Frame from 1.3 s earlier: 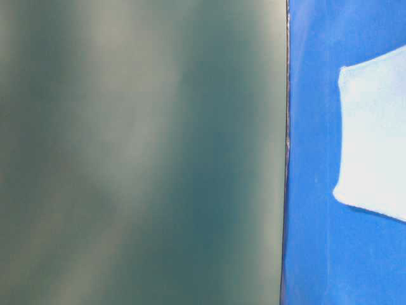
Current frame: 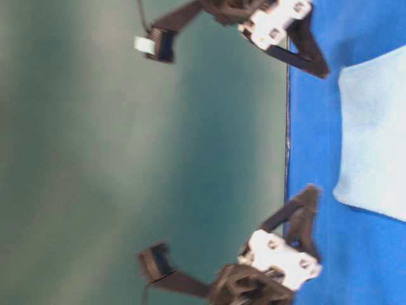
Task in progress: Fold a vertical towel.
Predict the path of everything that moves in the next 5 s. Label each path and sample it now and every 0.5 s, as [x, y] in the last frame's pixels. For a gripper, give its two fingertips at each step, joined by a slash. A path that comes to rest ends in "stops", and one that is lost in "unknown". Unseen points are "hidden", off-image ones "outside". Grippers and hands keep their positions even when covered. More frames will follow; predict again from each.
light blue towel: [381, 133] [381, 133] [381, 133] [368, 128] [359, 127] [349, 125] [355, 122] [381, 118] [389, 116] stops
left gripper: [312, 186]/[317, 189] [328, 186]/[332, 189] [343, 186]/[347, 189] [319, 187]/[324, 190] [295, 181]/[301, 184] [281, 189]/[288, 193] [305, 200]/[312, 205] [379, 207]/[383, 214] [405, 202]/[405, 213] [405, 213]/[405, 228] [332, 230]/[359, 258]
right gripper: [324, 76]/[327, 72] [333, 82]/[337, 78] [343, 88]/[348, 83] [313, 88]/[318, 84] [299, 86]/[303, 83] [274, 76]/[278, 72] [288, 61]/[292, 56] [363, 43]/[369, 37] [402, 35]/[404, 27] [405, 22]/[405, 10] [302, 17]/[311, 3]

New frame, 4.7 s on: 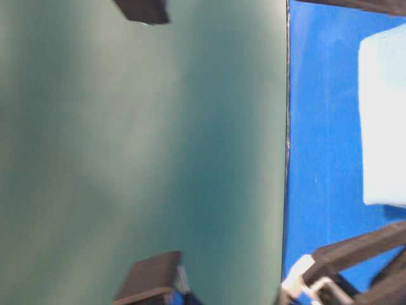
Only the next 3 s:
left gripper: [405, 223]/[405, 238] [244, 253]/[264, 273] [118, 287]/[128, 294] outside outside outside outside
right gripper: [405, 14]/[405, 0] [222, 11]/[230, 2] [108, 3]/[115, 0] outside outside outside outside

